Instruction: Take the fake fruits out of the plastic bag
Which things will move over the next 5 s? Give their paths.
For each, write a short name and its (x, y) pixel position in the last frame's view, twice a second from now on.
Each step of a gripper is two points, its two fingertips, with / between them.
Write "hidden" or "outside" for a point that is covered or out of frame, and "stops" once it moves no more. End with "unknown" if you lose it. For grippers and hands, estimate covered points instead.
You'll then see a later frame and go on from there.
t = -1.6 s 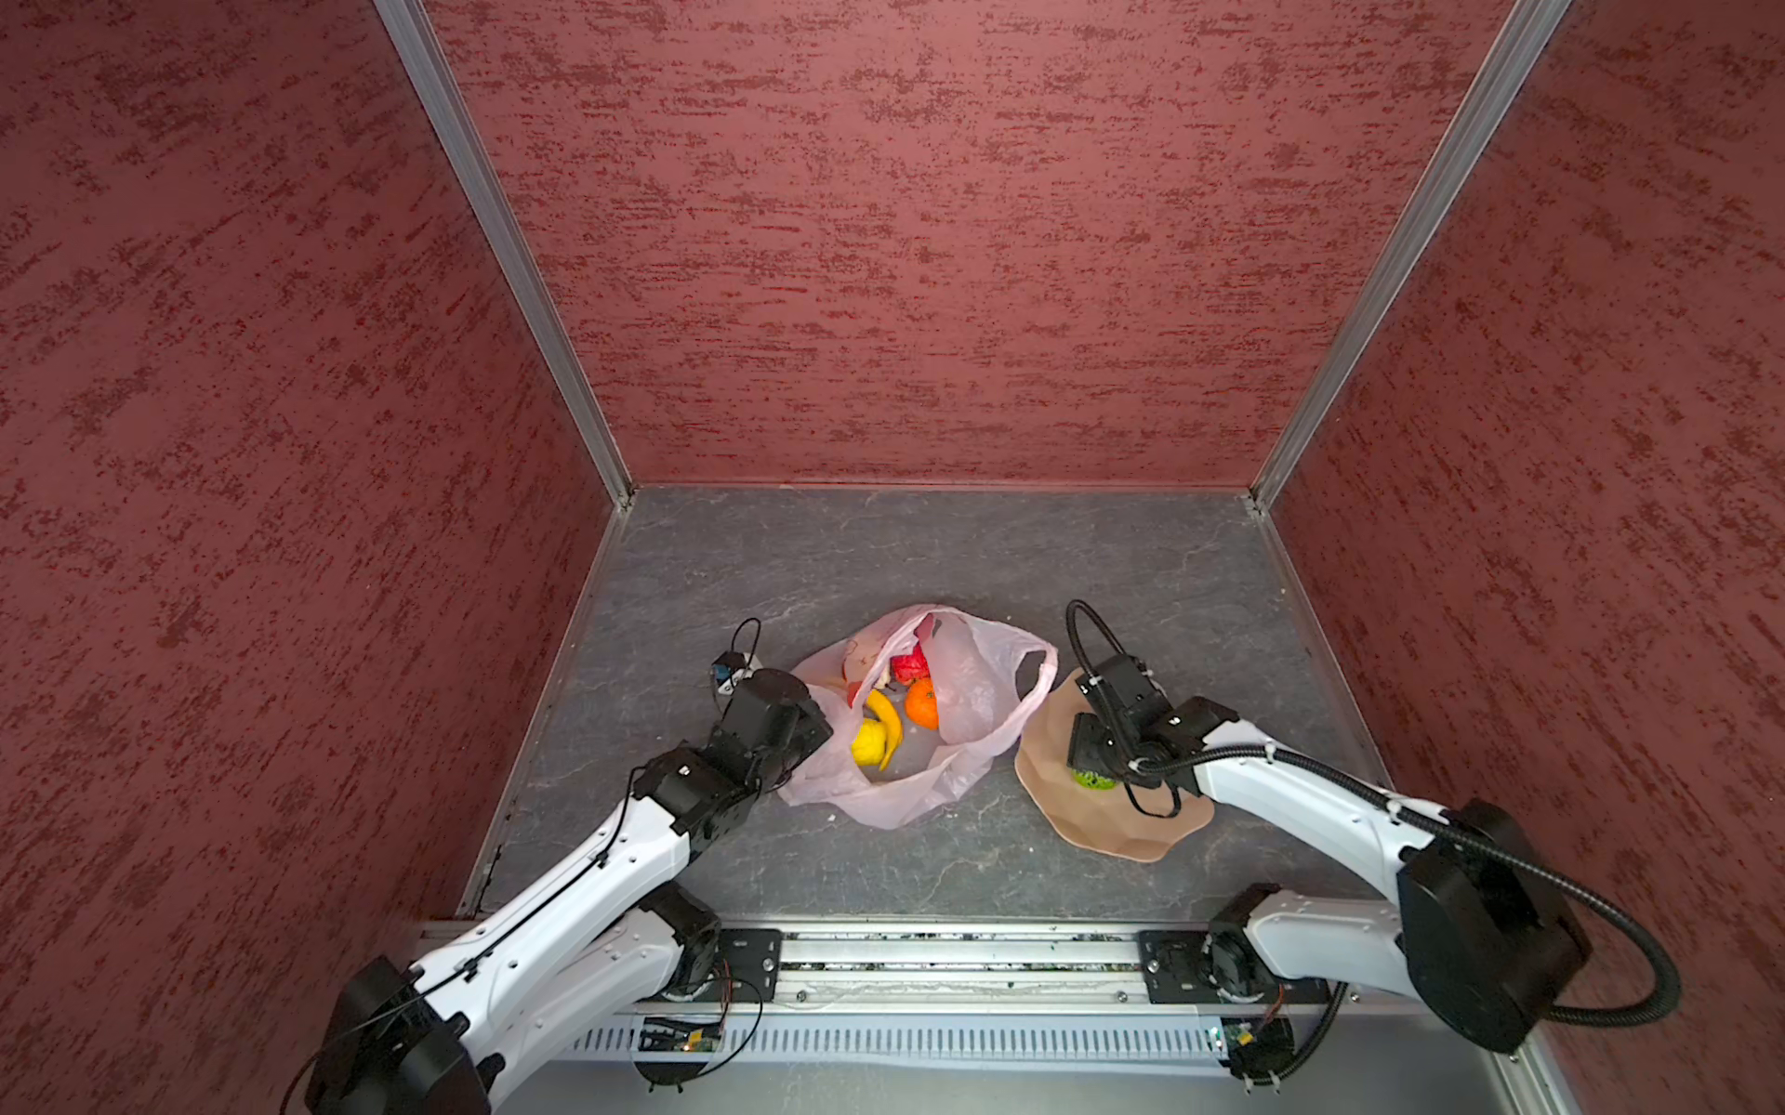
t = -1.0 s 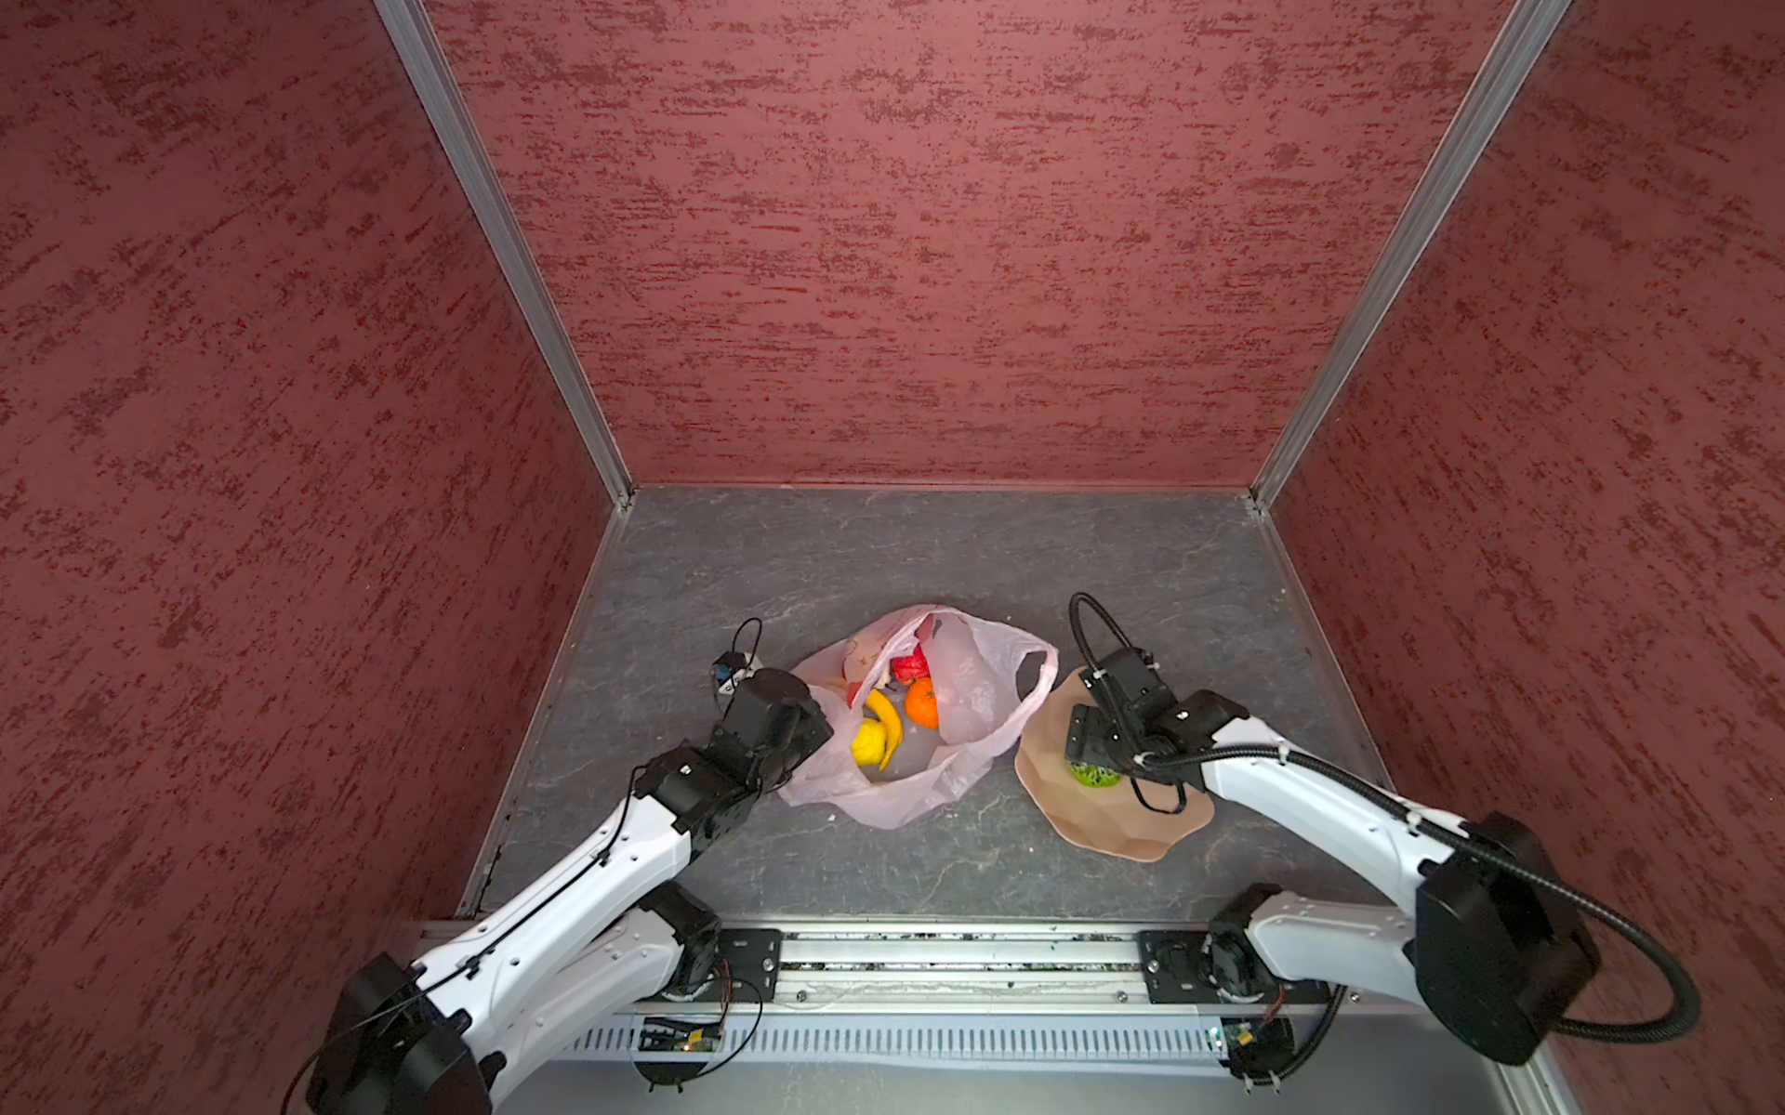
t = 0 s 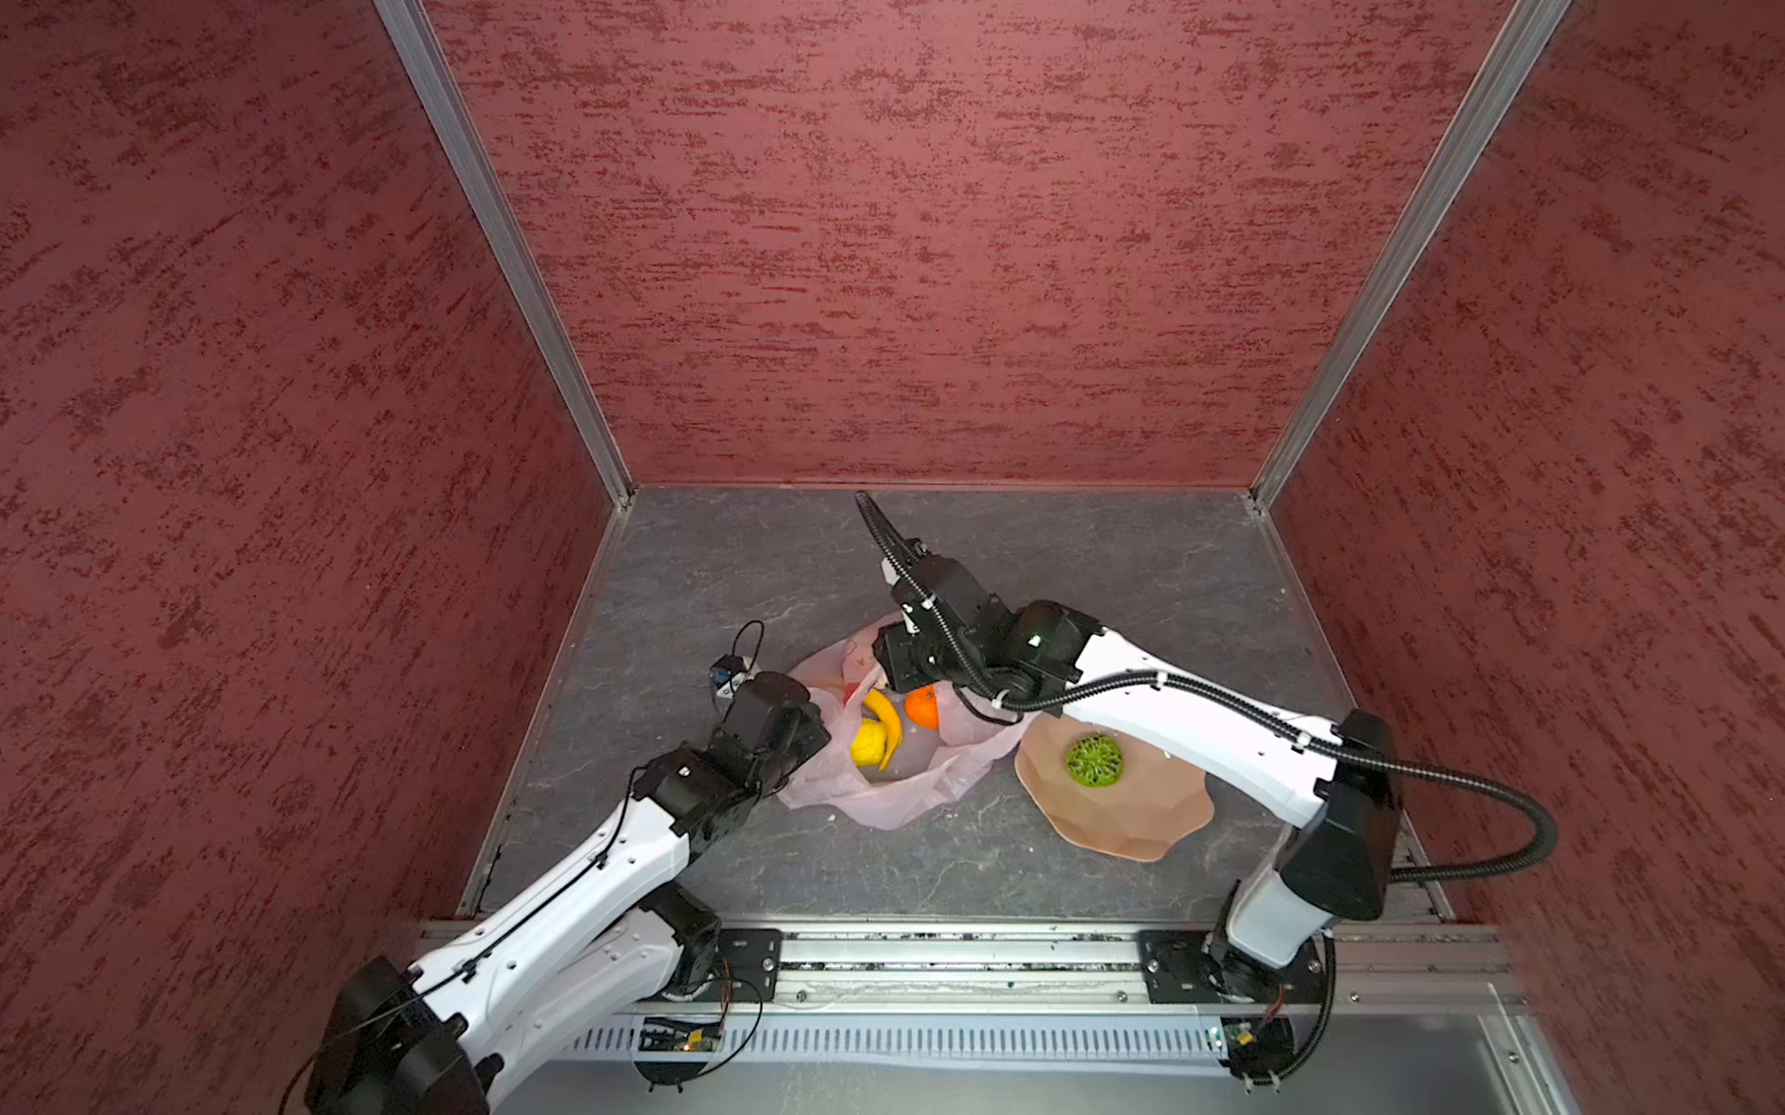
yellow lemon: (867, 744) (865, 745) (863, 747) (862, 746) (862, 745) (859, 742) (855, 740) (858, 735) (866, 728) (871, 706) (903, 615)
robot's left gripper: (812, 719)/(813, 718) (794, 731)/(796, 730) (785, 737)/(786, 736) (783, 752)/(784, 751) (785, 759)/(786, 759) (786, 760)/(787, 759) (786, 758)/(788, 757) (785, 737)/(787, 736) (786, 725)/(787, 724) stops
robot's right gripper: (878, 645)/(905, 636) (876, 723)/(902, 713) (860, 747)/(899, 732) (837, 743)/(887, 727) (827, 736)/(880, 722) (828, 729)/(873, 718) (832, 726)/(867, 717) (842, 732)/(875, 723) (855, 730)/(887, 719) (854, 703)/(887, 691) (875, 598)/(908, 590)

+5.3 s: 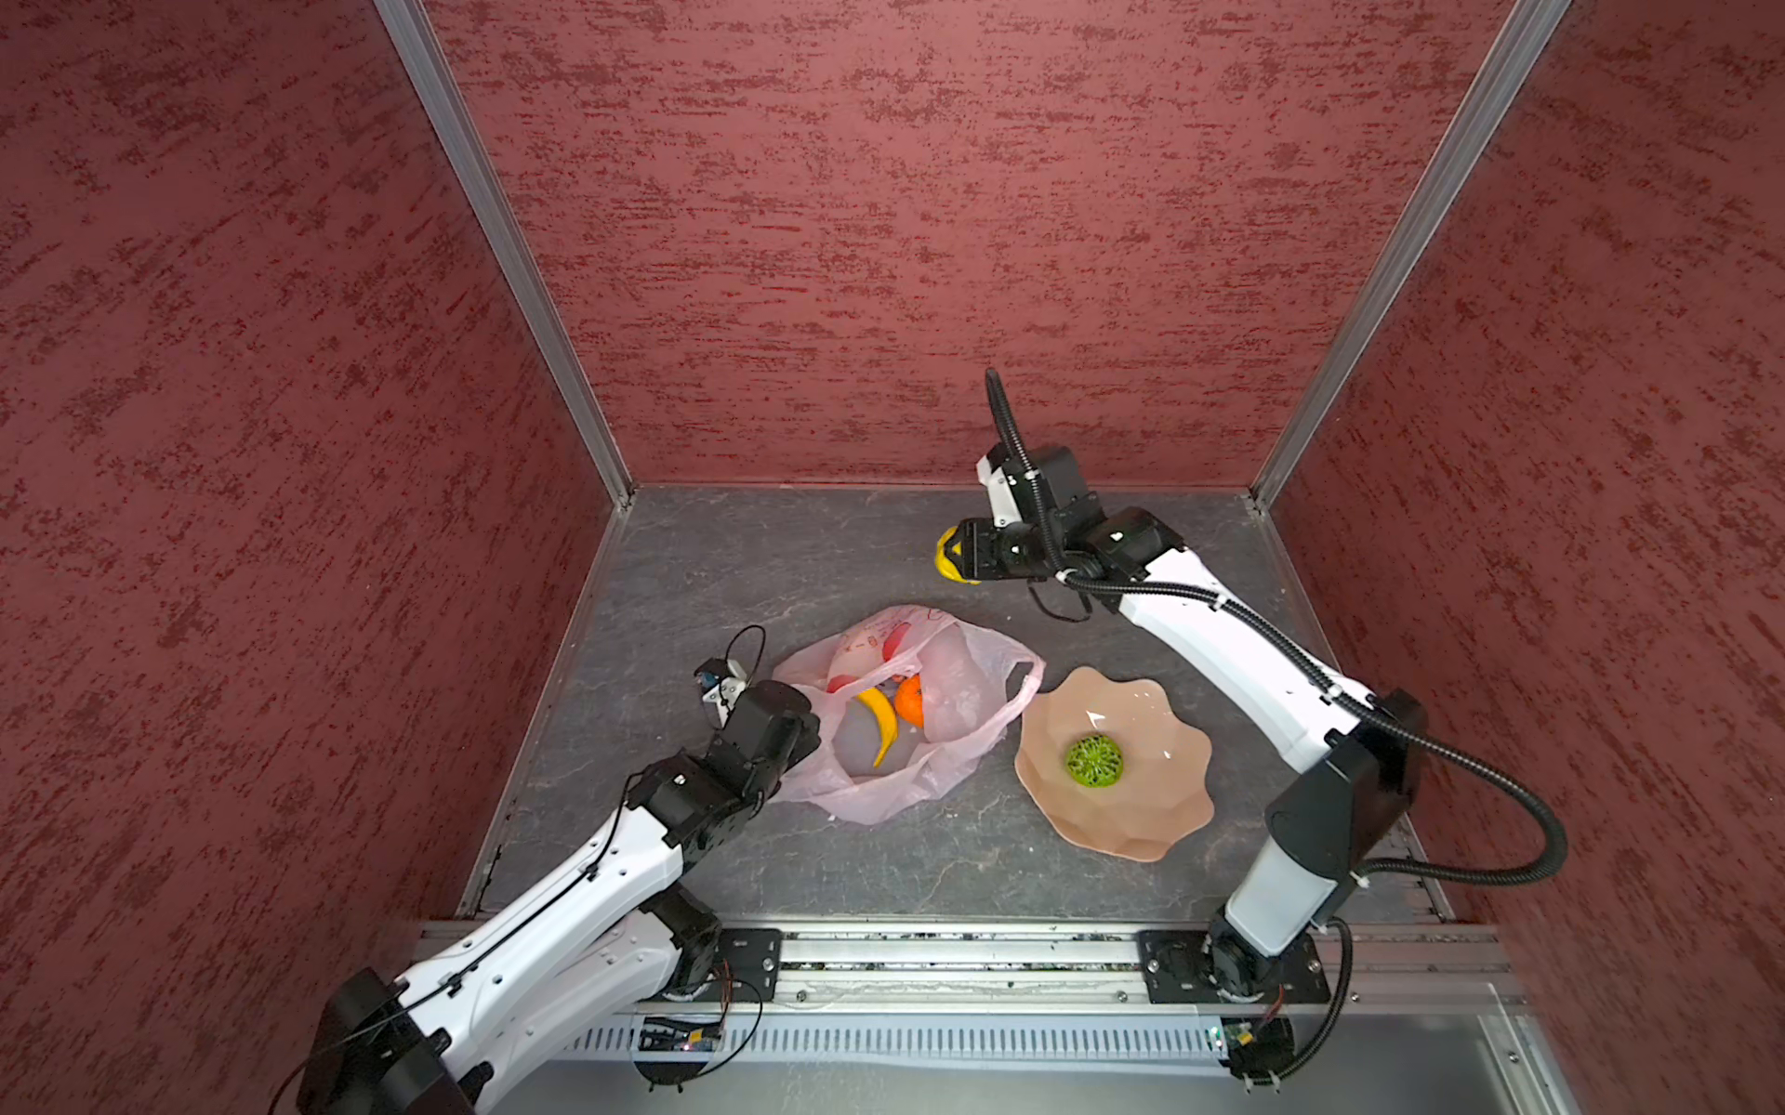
yellow lemon: (959, 552) (1090, 616) (1121, 686) (1145, 744) stops
robot's right gripper: (949, 547)/(983, 545) (1076, 608)/(1113, 611) (1119, 693)/(1156, 701) (1129, 726)/(1166, 736) (1120, 733)/(1156, 744) (1114, 729)/(1159, 743) (1113, 708)/(1165, 724) (1048, 586)/(1094, 588) (853, 624)/(879, 614) (862, 697)/(879, 689) (870, 722)/(888, 714)

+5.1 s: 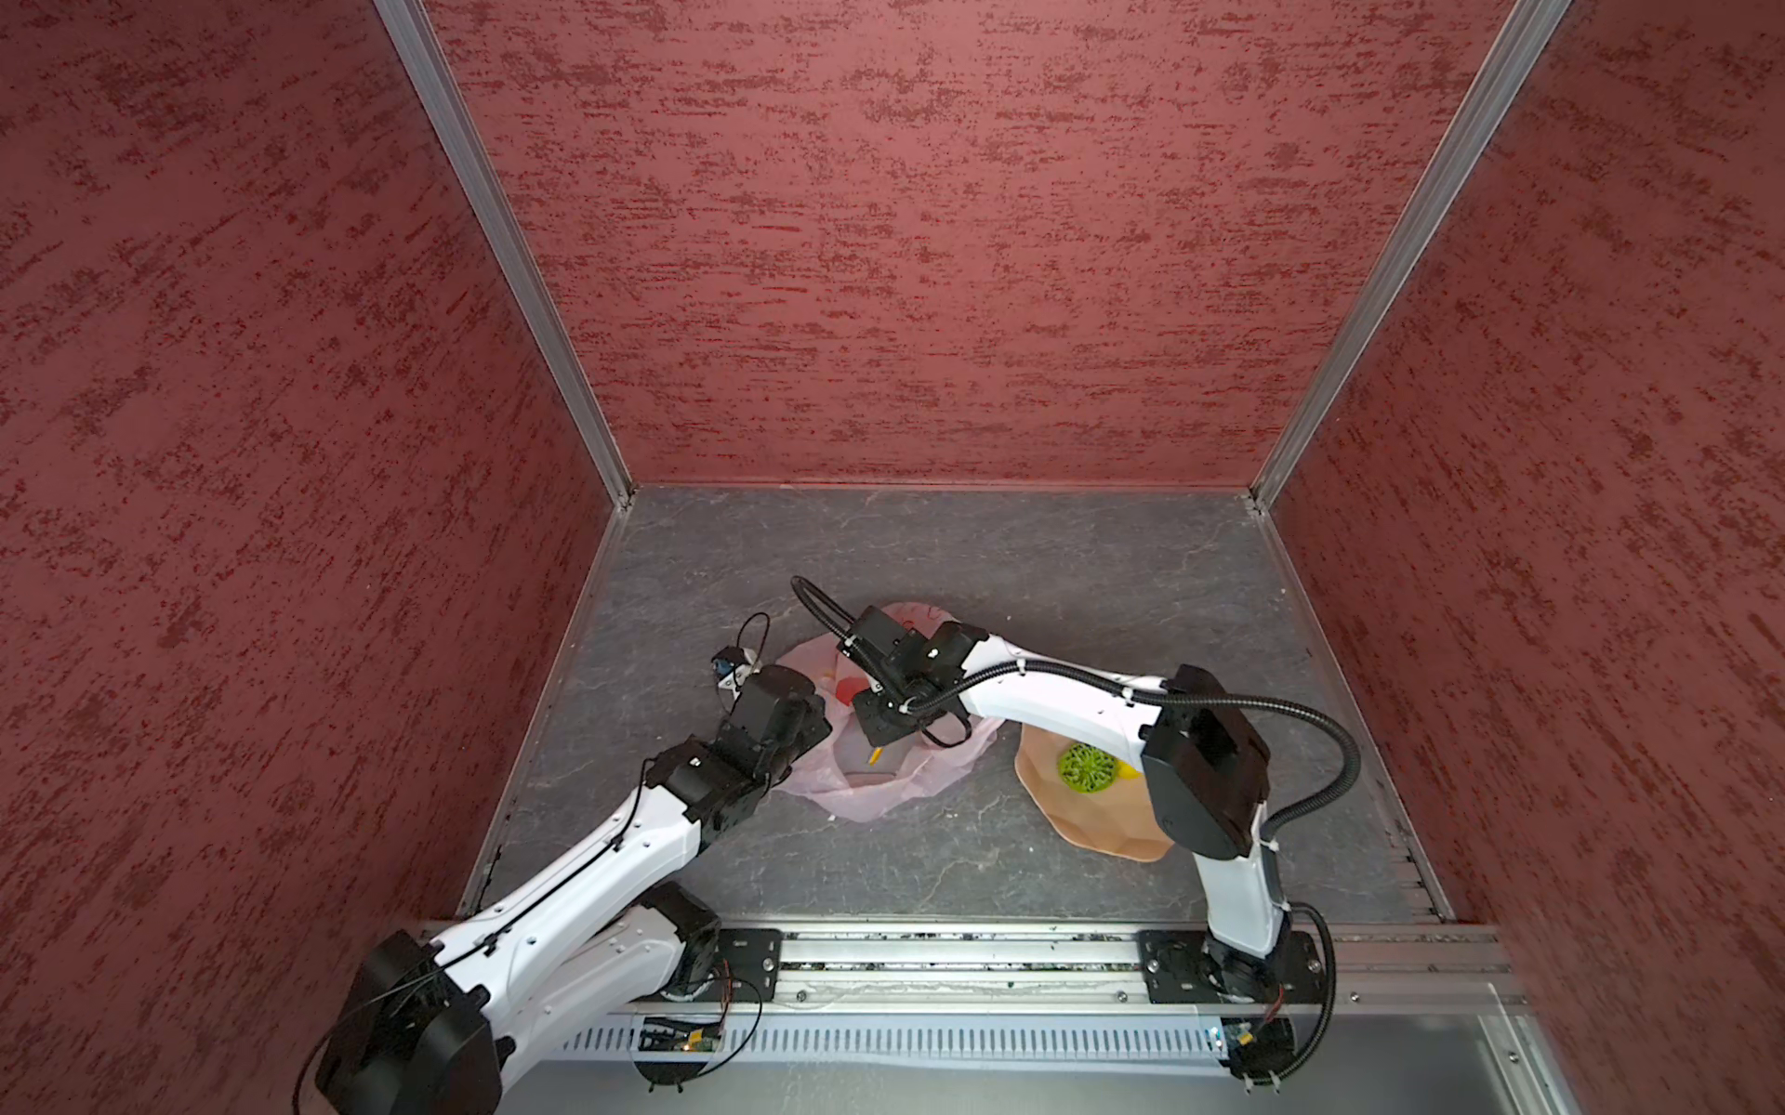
orange fruit: hidden hidden (916, 702) hidden hidden hidden hidden hidden hidden hidden (932, 607)
robot's right gripper: (870, 725)/(889, 716) (873, 709)/(901, 696) (889, 693)/(926, 678) (896, 696)/(948, 678) (913, 695)/(964, 683) (915, 687)/(954, 680) (917, 692)/(955, 685) (904, 701)/(942, 691) (891, 712)/(927, 698) (880, 694)/(916, 678) (905, 621)/(946, 605)

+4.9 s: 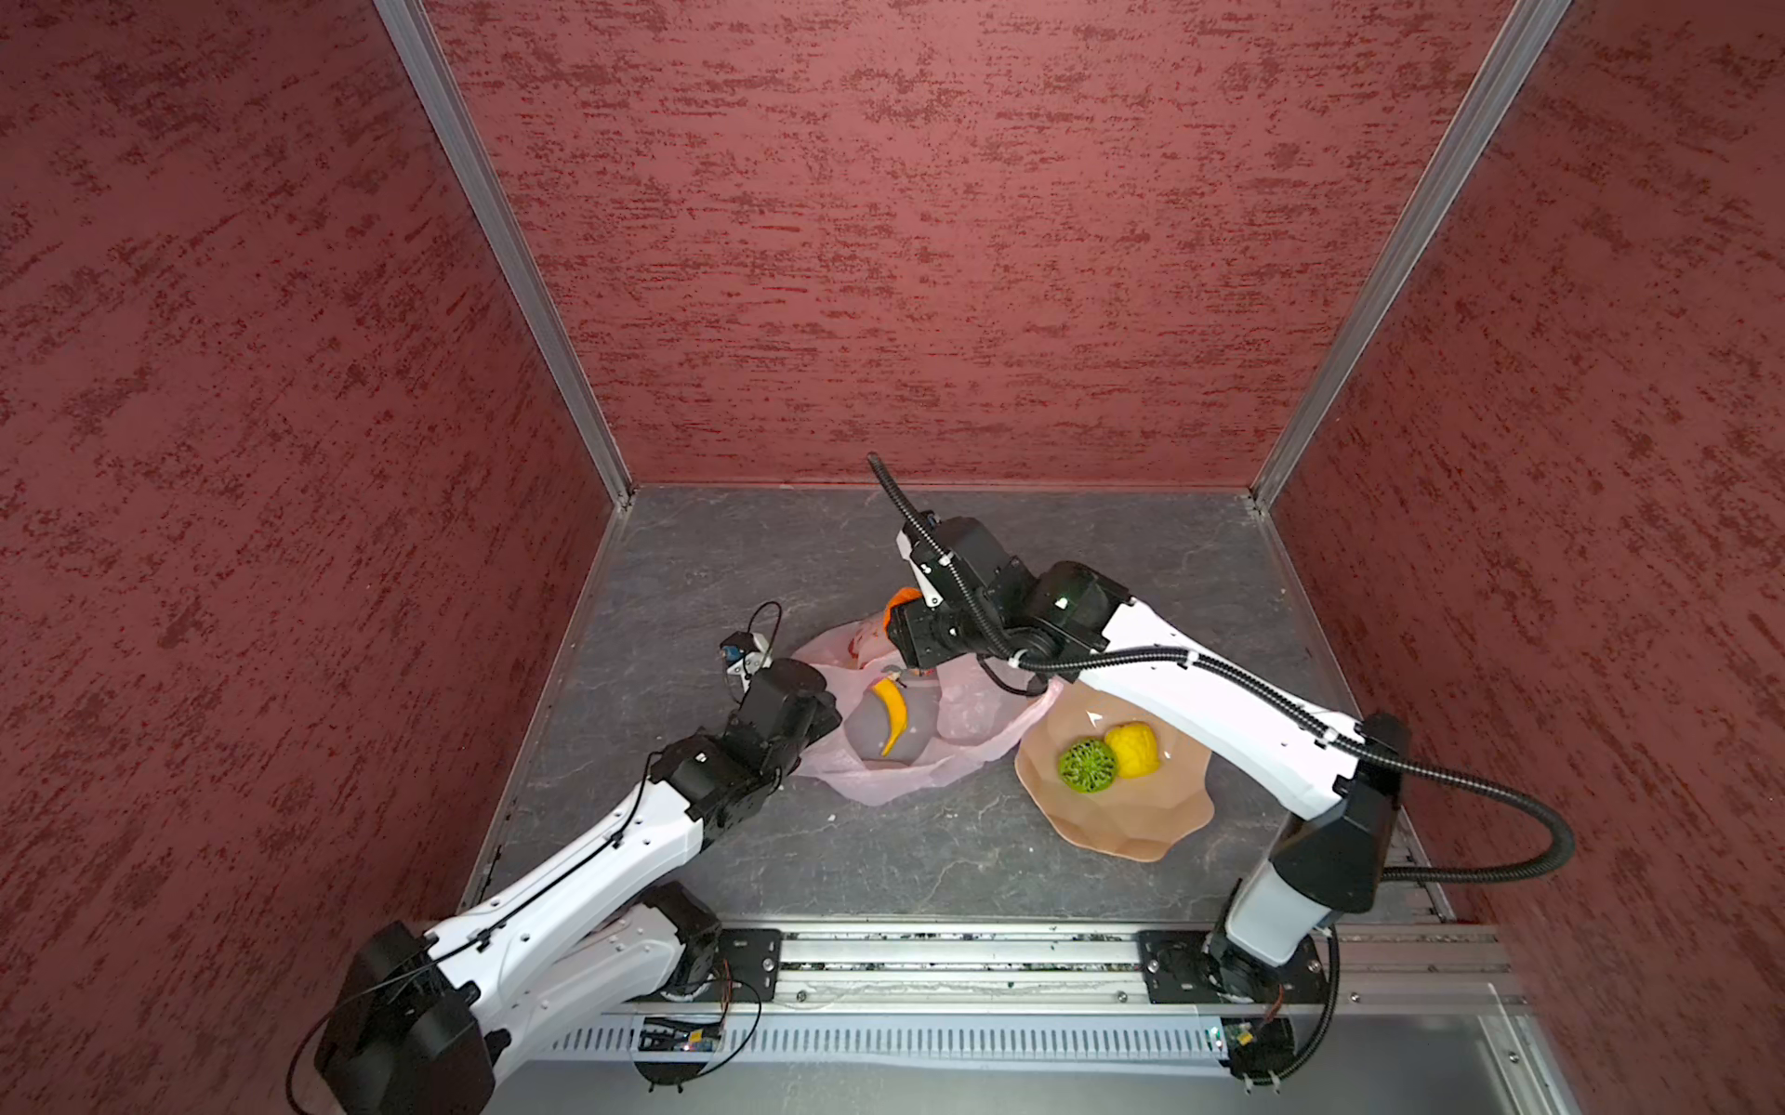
orange fruit: (909, 613) (1077, 563) (1157, 633) hidden hidden hidden hidden hidden (1093, 722) stops
robot's right gripper: (894, 628)/(934, 612) (1057, 576)/(1103, 573) (1134, 641)/(1179, 646) (1107, 687)/(1148, 694) (1087, 696)/(1126, 703) (1082, 706)/(1120, 712) (1075, 714)/(1113, 719) (1068, 714)/(1114, 721) (1073, 706)/(1124, 713) (1098, 628)/(1145, 633) (1006, 560)/(1042, 554)

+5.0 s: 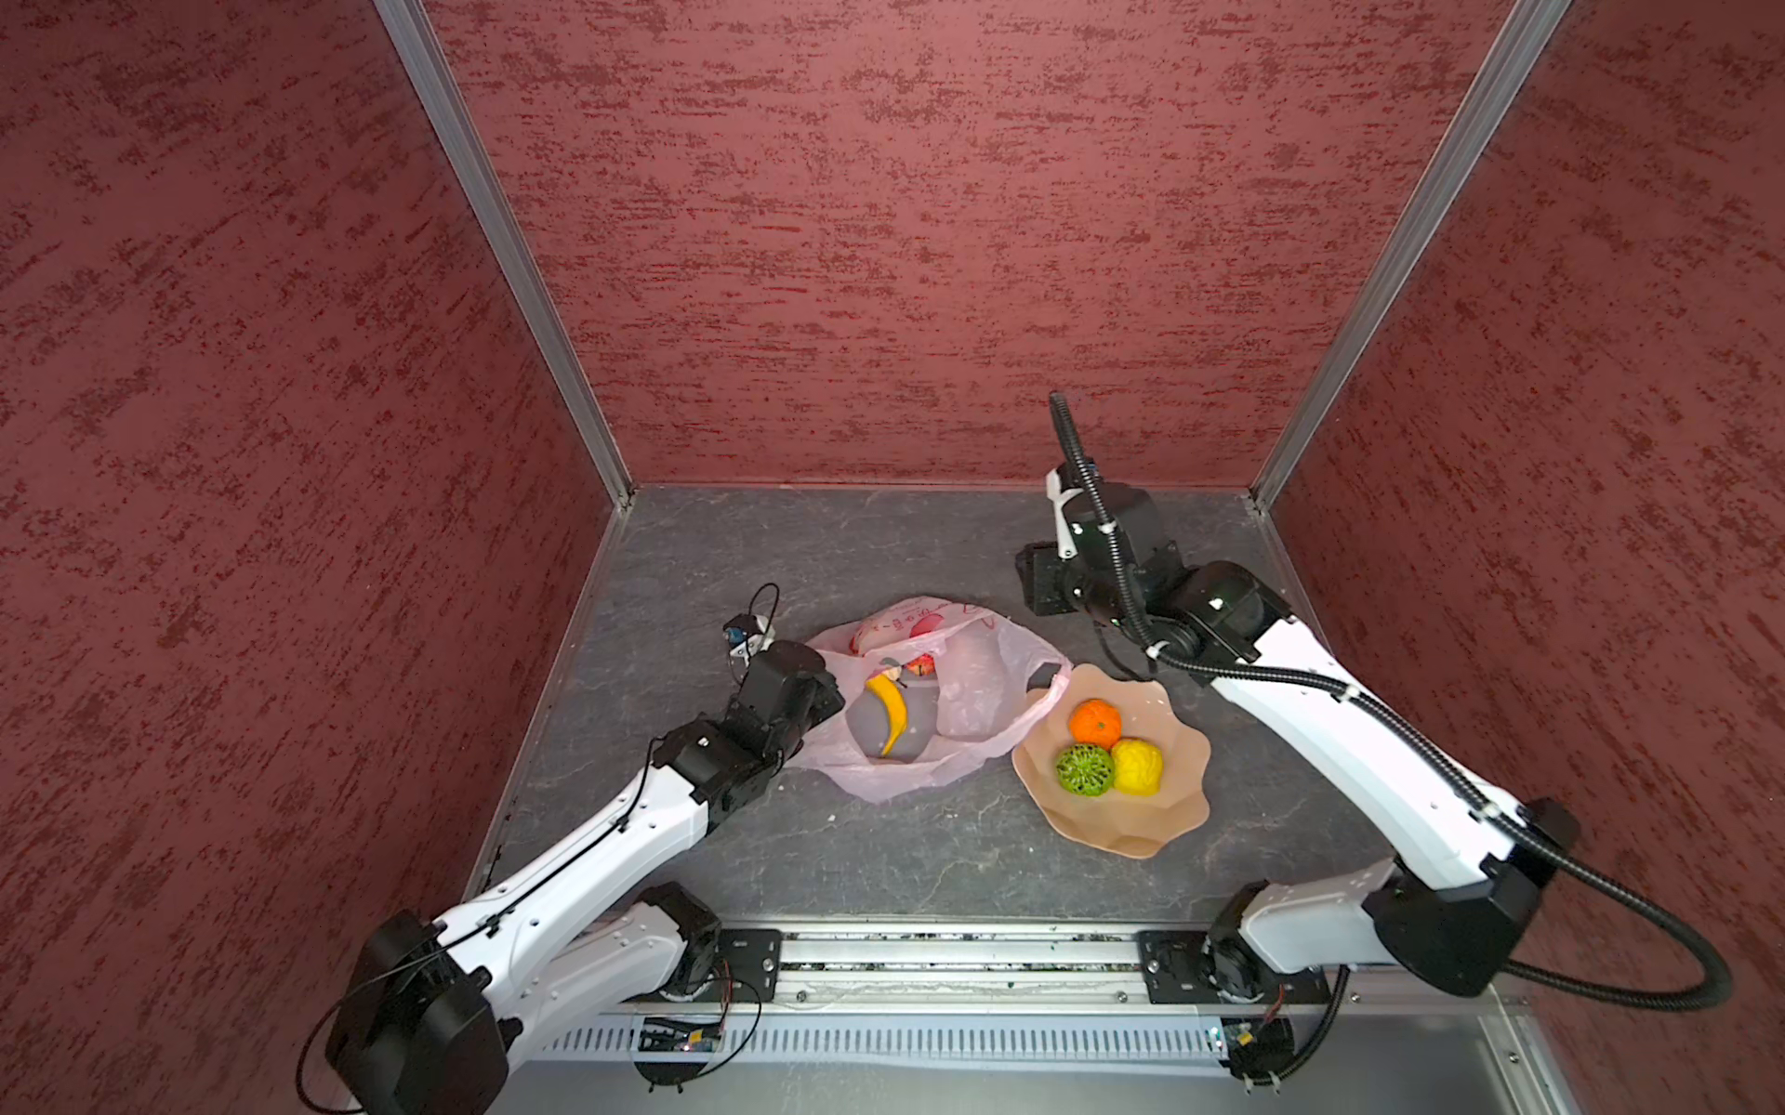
robot's left gripper: (819, 674)/(820, 673) (815, 673)/(816, 672) (810, 670)/(812, 670) (815, 700)/(816, 699) (813, 709)/(815, 708) (811, 711)/(812, 711) (811, 712)/(812, 712) (811, 716)/(813, 716) (806, 710)/(808, 709) (799, 696)/(800, 696) (794, 686)/(795, 685)
robot's right gripper: (1018, 560)/(1055, 555) (897, 616)/(923, 602) (892, 693)/(911, 679) (890, 715)/(908, 704) (882, 712)/(904, 700) (888, 711)/(911, 700) (889, 706)/(912, 695) (889, 705)/(906, 697) (890, 707)/(904, 700) (893, 702)/(907, 695) (914, 694)/(928, 687)

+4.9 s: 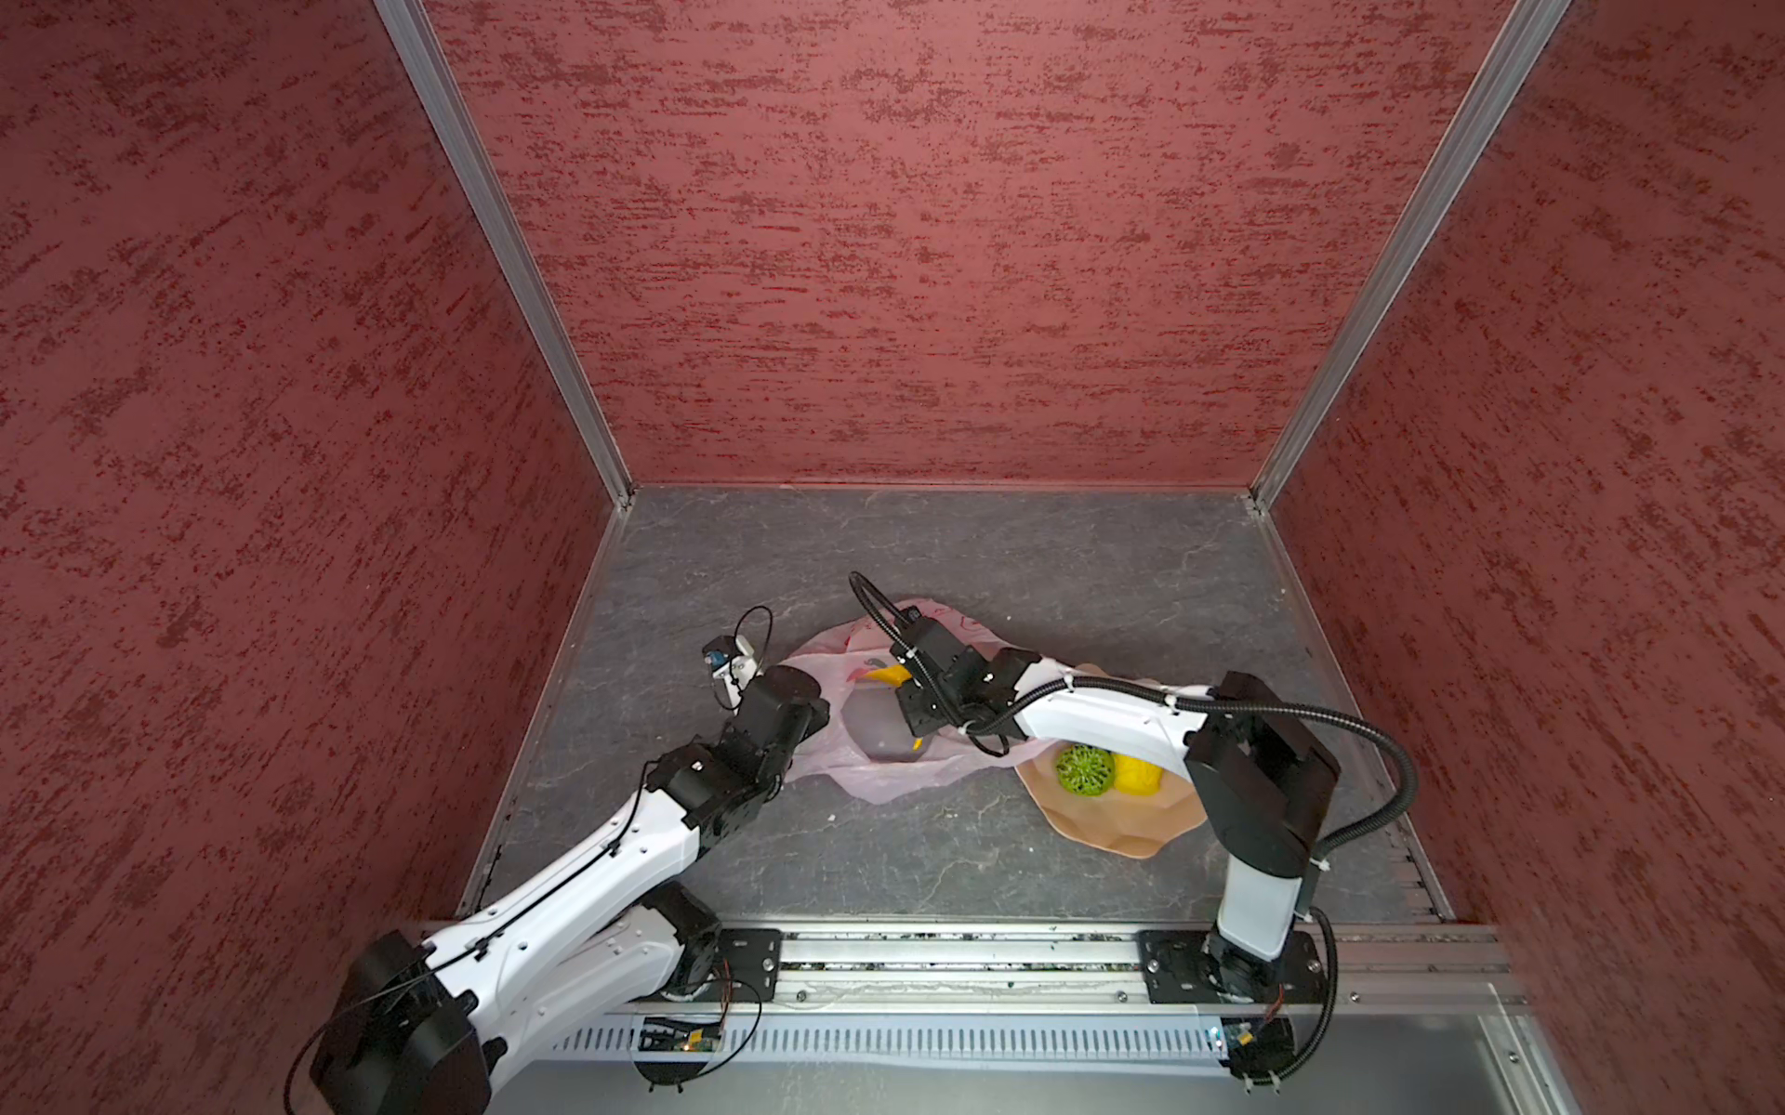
yellow banana: (906, 697) (910, 687) (914, 677) (920, 669) (917, 653) (886, 612) (890, 549) (1074, 577) (1124, 663) (1146, 711) (1157, 736)
robot's right gripper: (911, 697)/(925, 690) (933, 694)/(947, 687) (957, 701)/(971, 694) (968, 697)/(983, 689) (969, 687)/(984, 679) (932, 650)/(947, 643) (930, 585)/(947, 581) (1099, 630)/(1117, 632) (1153, 711)/(1172, 714) (1167, 745)/(1186, 751) (1174, 760)/(1192, 767)

